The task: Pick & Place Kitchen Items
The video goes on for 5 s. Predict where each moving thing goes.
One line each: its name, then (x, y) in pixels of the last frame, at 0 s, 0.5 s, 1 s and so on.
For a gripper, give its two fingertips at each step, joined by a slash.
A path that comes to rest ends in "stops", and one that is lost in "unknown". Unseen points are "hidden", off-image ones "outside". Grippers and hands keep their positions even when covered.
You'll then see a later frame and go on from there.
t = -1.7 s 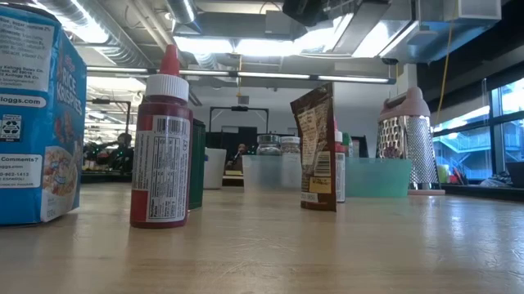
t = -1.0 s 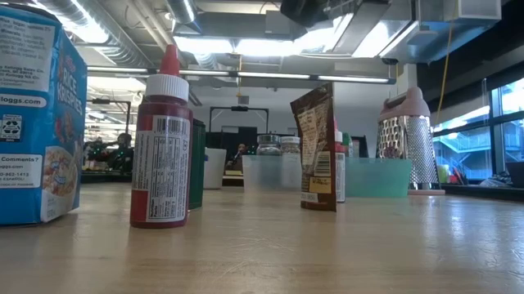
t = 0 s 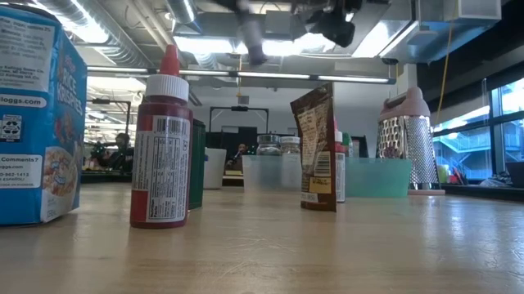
robot's left gripper: (245, 16)/(239, 14) (201, 92)/(201, 91) (188, 125)/(191, 125) (184, 134)/(187, 135) (183, 135)/(186, 136) (180, 149)/(183, 150) (182, 148)/(186, 150) (183, 144)/(188, 146) (199, 97)/(201, 94) (179, 20)/outside (178, 43)/(150, 24)
robot's right gripper: outside/(309, 32) outside outside outside outside outside outside outside outside outside outside

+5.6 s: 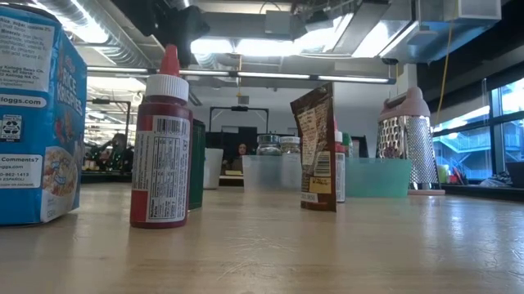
dark green tin: (185, 165) (185, 165) (185, 165) (185, 165) (185, 165) (185, 165) (185, 165) (186, 164) (188, 145) (208, 110) (234, 102)
robot's left gripper: (184, 65)/(150, 34) (186, 102)/(158, 78) (172, 110)/(140, 79) (186, 115)/(159, 96) (186, 127)/(157, 111) (189, 137)/(157, 122) (189, 150)/(159, 138) (184, 148)/(169, 142) (177, 135)/(167, 127) (208, 93)/(202, 90) (232, 97)/(237, 96)

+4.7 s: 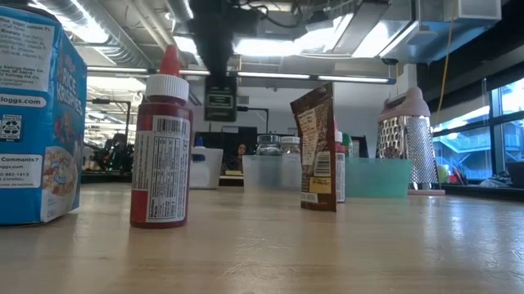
dark green tin: (221, 98) (242, 105) (249, 133) (255, 133) (262, 132) (267, 143) (273, 145) (274, 148) (274, 153) stops
robot's left gripper: (223, 90)/(221, 89) (239, 99)/(246, 97) (246, 127)/(254, 125) (255, 128)/(260, 126) (258, 127)/(260, 124) (268, 135)/(270, 133) (274, 138)/(276, 136) (280, 135)/(281, 133) (279, 143)/(281, 142) (274, 150)/(276, 149) (275, 150)/(276, 150)

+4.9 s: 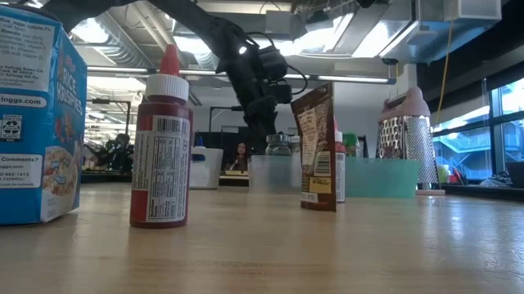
dark green tin: (274, 157) (277, 153) (275, 158) (274, 160) (275, 162) (277, 163) (279, 168) stops
robot's left gripper: (275, 150)/(276, 149) (279, 148)/(281, 148) (269, 152)/(271, 153) (271, 152)/(272, 153) (272, 152)/(273, 152) (274, 151)/(276, 151) (277, 150)/(277, 150) (282, 147)/(284, 148) (277, 121)/(279, 122) (237, 102)/(234, 96) (221, 100)/(217, 92)

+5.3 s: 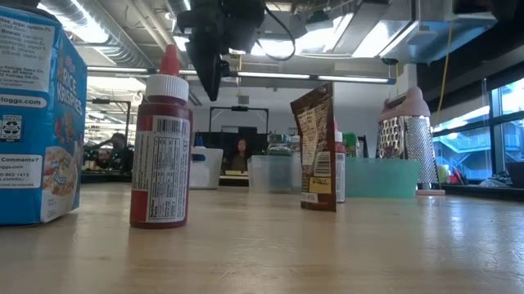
robot's left gripper: (211, 100)/(207, 92) (202, 77)/(198, 69) (218, 20)/(217, 9) (219, 23)/(217, 8) (222, 5)/outside (222, 4)/outside (224, 5)/outside (218, 21)/(210, 7) (211, 31)/(204, 18) (206, 35)/(197, 23) (204, 37)/(195, 25)
robot's right gripper: outside/(514, 15) outside outside outside outside outside outside outside outside outside outside

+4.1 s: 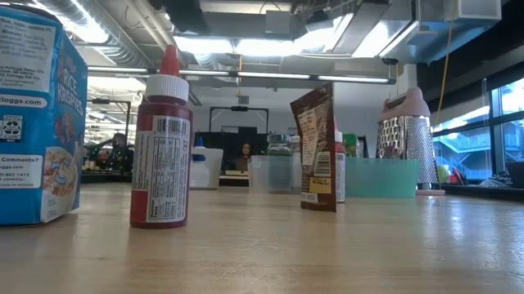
blue Frosted Flakes pouch: hidden hidden hidden hidden hidden hidden hidden hidden hidden (404, 118) (395, 125)
robot's left gripper: (208, 34)/(200, 21) (206, 35)/(197, 23) (204, 37)/(194, 25) (196, 59)/(186, 48) (203, 54)/(193, 44) (199, 47)/(186, 33) (182, 23)/outside (176, 32)/(156, 9) (175, 50)/(161, 30) (180, 56)/(171, 36) (195, 57)/(190, 39)
robot's right gripper: outside outside outside outside outside outside outside outside (389, 27)/(394, 31) (396, 81)/(398, 82) (384, 116)/(385, 117)

